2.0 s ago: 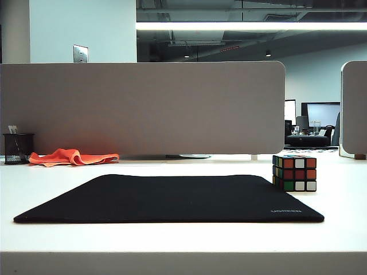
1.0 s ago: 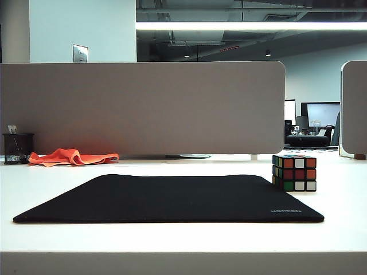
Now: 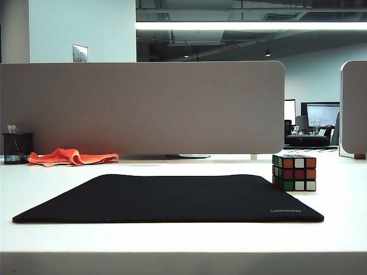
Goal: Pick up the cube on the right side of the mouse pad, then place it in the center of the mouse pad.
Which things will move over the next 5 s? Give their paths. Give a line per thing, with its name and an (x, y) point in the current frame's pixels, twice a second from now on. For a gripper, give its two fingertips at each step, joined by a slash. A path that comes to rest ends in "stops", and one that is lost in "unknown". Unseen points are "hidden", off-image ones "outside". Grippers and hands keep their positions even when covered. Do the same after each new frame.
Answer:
Rubik's cube: (295, 173) (295, 173) (295, 173) (295, 173) (295, 173) (295, 173) (295, 173) (295, 173) (295, 171) (287, 145) (257, 73)
robot's left gripper: outside (37, 10)/(38, 9) (71, 20)/(73, 18) (63, 44)/(79, 36) (64, 42)/(81, 32) (64, 65)/(85, 56) (58, 81)/(79, 71) stops
robot's right gripper: outside outside (332, 46)/(341, 48) (303, 93)/(350, 102) (278, 115)/(322, 120) (277, 148)/(321, 151) (271, 159)/(315, 163) (276, 174)/(320, 176) (279, 172)/(310, 174) (277, 144)/(307, 146) (248, 39)/(274, 49)

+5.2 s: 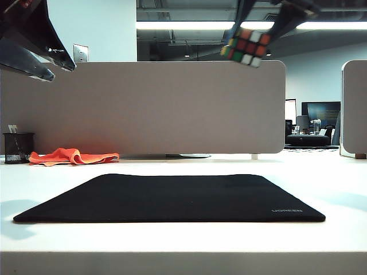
Rubik's cube: (245, 47) (203, 104) (183, 148) (179, 164) (178, 172) stops
robot's left gripper: (57, 81)/(79, 71) (58, 81)/(79, 71) (55, 84)/(77, 75) (56, 83)/(77, 74) (56, 83)/(77, 74) (62, 80)/(70, 76) (55, 53)/(56, 53) (29, 46)/(30, 46) outside outside outside
robot's right gripper: (229, 39)/(255, 50) (185, 104)/(211, 109) (167, 147)/(195, 149) (158, 161)/(199, 163) (190, 82)/(210, 86) (266, 59)/(267, 59) (298, 16)/(299, 16) (323, 25)/(324, 25) (363, 40)/(363, 40) outside outside

